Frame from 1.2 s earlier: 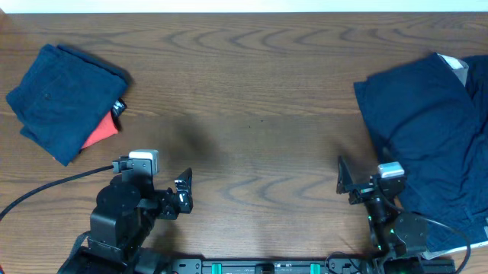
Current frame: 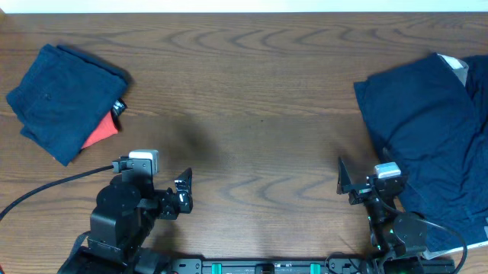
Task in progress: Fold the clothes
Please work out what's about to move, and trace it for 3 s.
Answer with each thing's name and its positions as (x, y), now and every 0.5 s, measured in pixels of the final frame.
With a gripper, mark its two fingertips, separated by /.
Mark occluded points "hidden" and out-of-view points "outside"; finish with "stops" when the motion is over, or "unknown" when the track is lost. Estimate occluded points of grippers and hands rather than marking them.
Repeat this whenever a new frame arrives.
robot's left gripper: (149, 165)/(192, 170) (132, 176)/(174, 173) (135, 163)/(173, 160) (131, 155)/(171, 153) stops

